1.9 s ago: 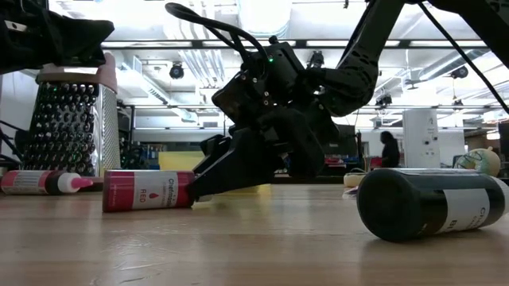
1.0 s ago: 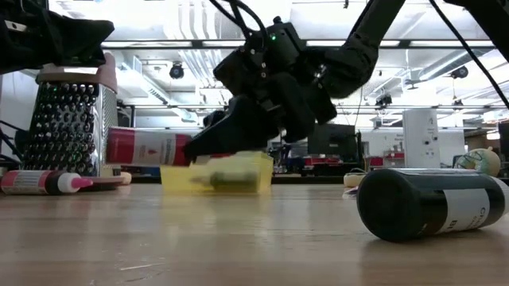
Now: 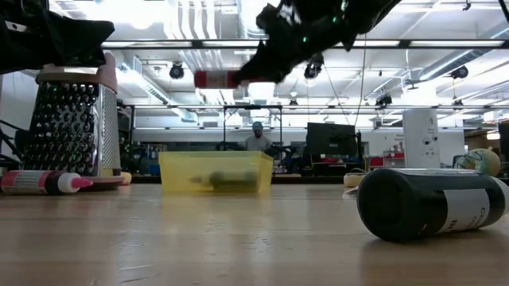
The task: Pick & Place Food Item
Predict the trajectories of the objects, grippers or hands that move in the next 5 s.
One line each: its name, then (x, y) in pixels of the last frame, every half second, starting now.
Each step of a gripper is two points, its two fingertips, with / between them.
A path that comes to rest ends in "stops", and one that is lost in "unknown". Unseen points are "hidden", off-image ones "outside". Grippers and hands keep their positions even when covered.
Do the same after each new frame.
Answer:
red food coloring bottle: (225, 79) (227, 123) (220, 146) (219, 174) (221, 179) stops
robot's right gripper: (233, 78)/(235, 82) (234, 121)/(237, 123) (227, 143)/(231, 146) (228, 159)/(233, 162) (230, 164)/(236, 167) (230, 164)/(236, 167) (230, 164)/(237, 168) (228, 163)/(237, 168) (214, 140)/(222, 147) (201, 100)/(207, 108) (210, 80)/(216, 87)

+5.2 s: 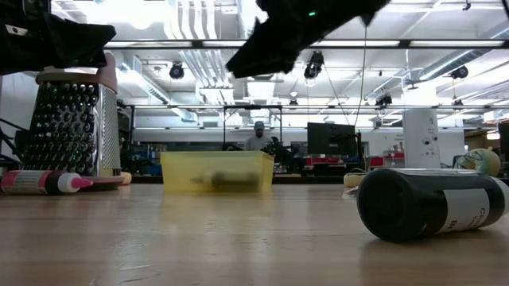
robot's right gripper: (230, 67)/(235, 74) (293, 54)/(291, 61) (312, 42)/(299, 58) (333, 62)/(325, 87) (394, 71)/(365, 95) (496, 87)/(437, 115) outside/(452, 140) outside/(448, 175) outside/(451, 187) outside/(450, 195) outside/(437, 175)

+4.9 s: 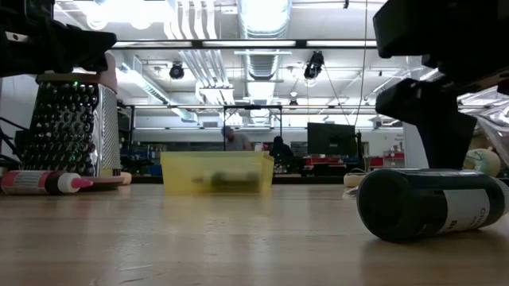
black bottle with white label: (439, 203) (439, 203) (439, 203) (439, 203) (439, 203) (434, 203) (421, 202) (415, 202) (391, 160) (349, 118) (305, 83)
robot's right gripper: outside/(444, 184) (496, 143)/(425, 155) (481, 128)/(411, 153) outside/(449, 204) outside/(451, 216) outside/(448, 218) (499, 212)/(456, 218) (496, 212)/(458, 218) (473, 185)/(440, 192) (391, 111)/(370, 119) (345, 104)/(329, 109)

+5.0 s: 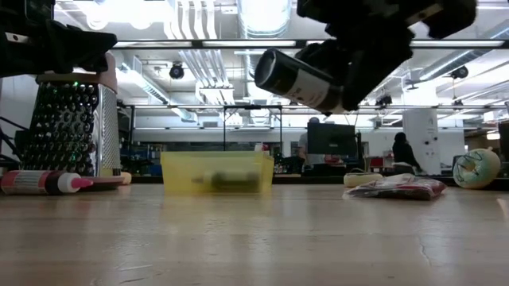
black bottle with white label: (305, 83) (273, 93) (247, 104) (237, 127) (232, 150) (231, 173) (234, 175) (239, 178) stops
robot's right gripper: (345, 104)/(329, 109) (299, 109)/(290, 113) (268, 112)/(268, 117) (252, 127)/(255, 131) (242, 160)/(246, 162) (242, 168)/(246, 170) (248, 171)/(252, 173) stops

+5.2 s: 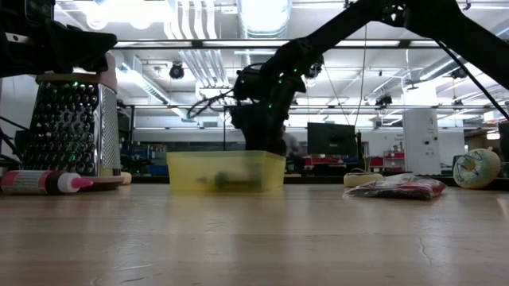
metal box grater: (73, 123) (73, 123) (73, 123) (73, 123) (73, 123) (73, 123) (73, 123) (74, 123) (80, 124) (84, 124) (84, 124)
robot's left gripper: (115, 40)/(114, 40) (115, 40)/(114, 40) (115, 42)/(115, 42) (115, 43)/(115, 43) (116, 45)/(115, 44) (116, 45)/(115, 44) (116, 45)/(115, 44) (116, 45)/(115, 45) (118, 47)/(117, 46) (127, 51)/(126, 51) (147, 54)/(147, 53)
robot's right gripper: (245, 165)/(250, 170) (218, 99)/(221, 108) (218, 55)/(222, 61) (241, 42)/(243, 49) (294, 43)/(294, 48) (338, 71)/(338, 73) (339, 67)/(339, 70) stops

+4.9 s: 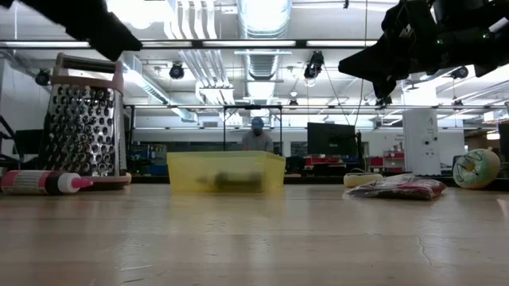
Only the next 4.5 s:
pink-capped squeeze bottle: (45, 183) (45, 183) (45, 183) (45, 183) (45, 183) (37, 183) (29, 183) (27, 183) (24, 184) (21, 184)
robot's left gripper: (142, 49)/(141, 48) (124, 91)/(124, 90) (100, 124)/(100, 123) (75, 151)/(66, 153) (72, 165)/(60, 169) (70, 183)/(57, 189) (68, 186)/(55, 193) (69, 186)/(59, 191) (72, 186)/(68, 188) (71, 186)/(70, 187)

